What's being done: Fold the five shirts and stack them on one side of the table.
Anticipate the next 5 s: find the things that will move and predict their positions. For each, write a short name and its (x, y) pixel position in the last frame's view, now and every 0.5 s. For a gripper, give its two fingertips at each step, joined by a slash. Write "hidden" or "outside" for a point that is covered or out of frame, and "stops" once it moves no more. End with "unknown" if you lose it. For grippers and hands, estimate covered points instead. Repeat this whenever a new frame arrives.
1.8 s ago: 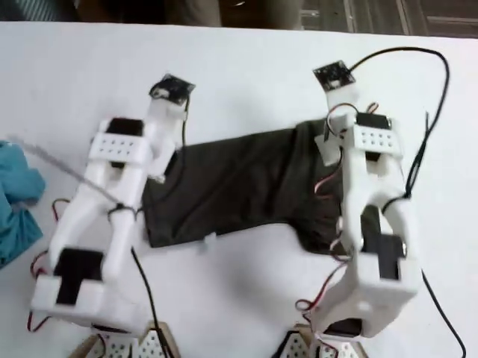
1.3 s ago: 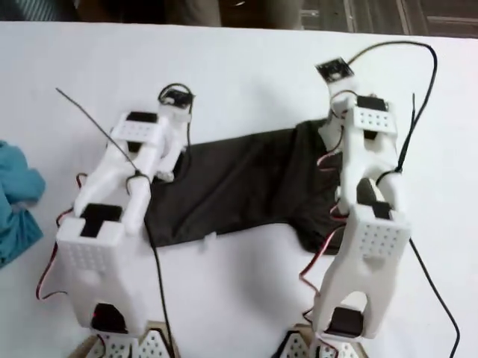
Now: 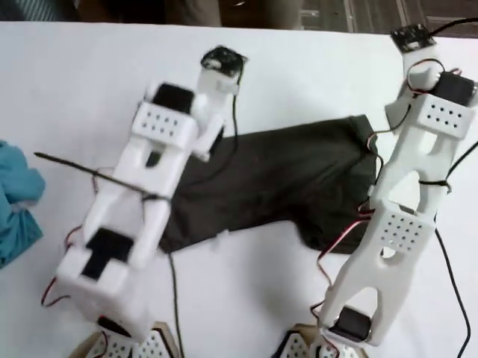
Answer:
left gripper: (201, 163)/(191, 160) (181, 204)/(172, 201) (165, 221)/(156, 218) (156, 204)/(147, 201) (154, 186)/(144, 184) (149, 178)/(139, 175) (146, 192)/(137, 190) (143, 204)/(133, 201) (136, 201)/(126, 198) stops
right gripper: (390, 133)/(404, 127) (370, 166)/(384, 157) (357, 211)/(372, 199) (354, 261)/(370, 247) (353, 264)/(368, 250) (349, 271)/(364, 252) (353, 266)/(367, 235) (355, 260)/(368, 222) (347, 257)/(357, 223) (350, 246)/(355, 235) (353, 238)/(356, 232)

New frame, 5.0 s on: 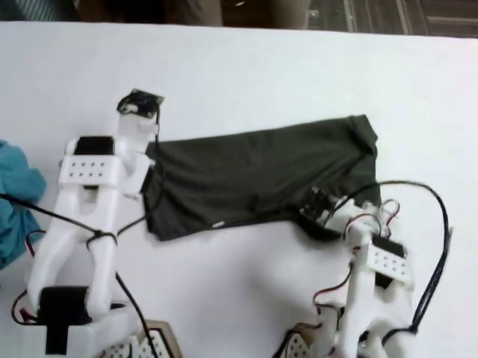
dark green shirt: (266, 178) (264, 177) (260, 176) (257, 175) stops
right gripper: (353, 238)/(356, 232) (345, 227)/(349, 222) (341, 210)/(345, 204) (331, 183)/(335, 178) (325, 170)/(330, 162) (323, 171)/(330, 156) (323, 171)/(332, 150) (312, 188)/(323, 170) (298, 200)/(310, 185) (293, 185)/(305, 170) (308, 178)/(320, 165)

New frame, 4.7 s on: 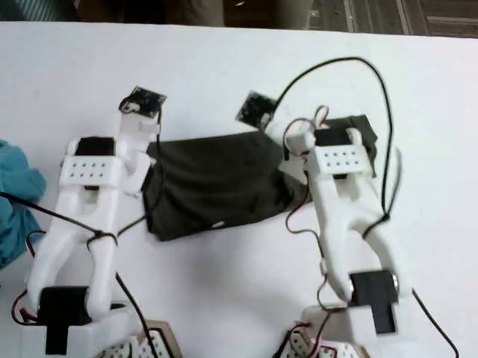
dark green shirt: (255, 174) (255, 174) (255, 174) (257, 174) (257, 174) (257, 174) (257, 174) (256, 173) (244, 173) (223, 173) (221, 172)
left gripper: (137, 200)/(127, 197) (137, 204)/(127, 201) (137, 209)/(128, 206) (137, 209)/(128, 206) (137, 204)/(128, 201) (147, 201)/(130, 200) (155, 195)/(133, 199) (156, 186)/(137, 191) (145, 177)/(132, 181) (124, 170)/(117, 173) (142, 165)/(135, 167)
right gripper: (294, 177)/(307, 163) (318, 178)/(328, 166) (341, 179)/(350, 169) (349, 183)/(357, 173) (333, 177)/(342, 167) (321, 183)/(331, 172) (318, 185)/(328, 175) (320, 186)/(329, 175) (320, 186)/(329, 175) (320, 186)/(329, 175) (333, 194)/(343, 184)

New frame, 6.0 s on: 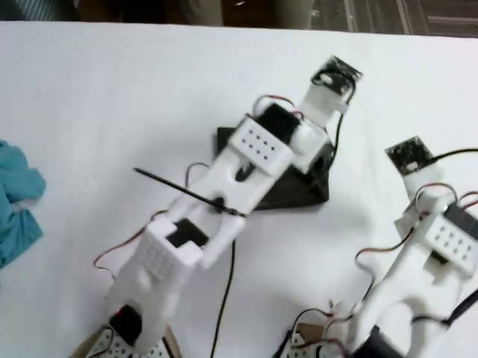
left gripper: (304, 164)/(299, 160) (305, 170)/(300, 167) (306, 177)/(301, 173) (309, 182)/(301, 176) (262, 153)/(252, 148) (224, 132)/(213, 129) (220, 144)/(209, 141) (220, 155)/(210, 151) (210, 143)/(199, 141) (155, 131)/(144, 130) (142, 128)/(130, 128)
right gripper: (400, 235)/(411, 228) (402, 250)/(414, 244) (405, 264)/(418, 260) (403, 274)/(415, 271) (394, 260)/(407, 255) (378, 234)/(391, 227) (331, 170)/(345, 159) (303, 151)/(317, 140) (311, 148)/(323, 138) (305, 148)/(319, 135) (296, 151)/(308, 137)

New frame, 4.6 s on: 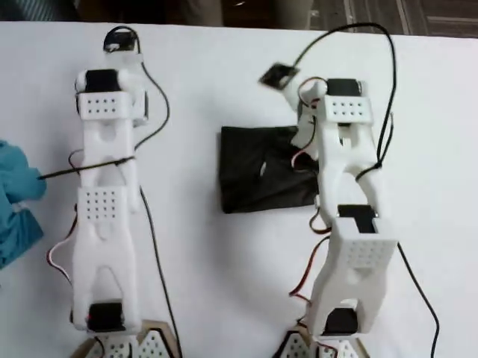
dark green shirt: (276, 166) (276, 166) (276, 167) (276, 169) (275, 171) (275, 172) (275, 172) (275, 173) (272, 182) stops
right gripper: (303, 148)/(317, 135) (294, 152)/(305, 137) (290, 156)/(299, 142) (296, 160)/(303, 148) (301, 163)/(307, 155) (300, 164)/(305, 157) (288, 162)/(296, 150) (295, 154)/(300, 148) (306, 181)/(311, 174) (310, 185)/(318, 173) (313, 161)/(324, 146)

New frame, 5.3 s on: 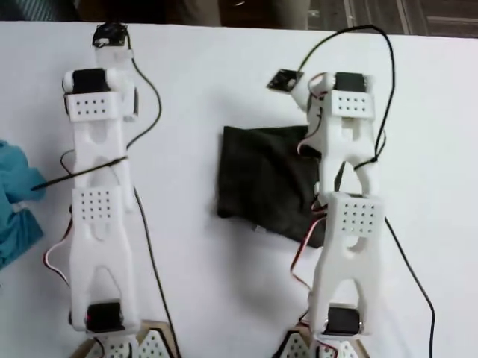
dark green shirt: (275, 180) (275, 180) (276, 177) (279, 174) (280, 173) (281, 172) (283, 166) stops
left gripper: (134, 122)/(122, 123) (134, 122)/(122, 123) (134, 122)/(122, 123) (134, 122)/(122, 123) (134, 122)/(122, 123) (134, 122)/(122, 123) (134, 122)/(122, 123) (134, 122)/(122, 123) (140, 122)/(128, 123) (180, 130)/(169, 129) (225, 142)/(216, 139)
right gripper: (314, 146)/(327, 129) (322, 155)/(332, 137) (322, 149)/(328, 139) (325, 143)/(330, 136) (326, 139)/(332, 133) (327, 134)/(332, 127) (324, 125)/(330, 118) (320, 129)/(327, 119) (325, 125)/(336, 111) (327, 124)/(340, 109) (314, 148)/(326, 135)

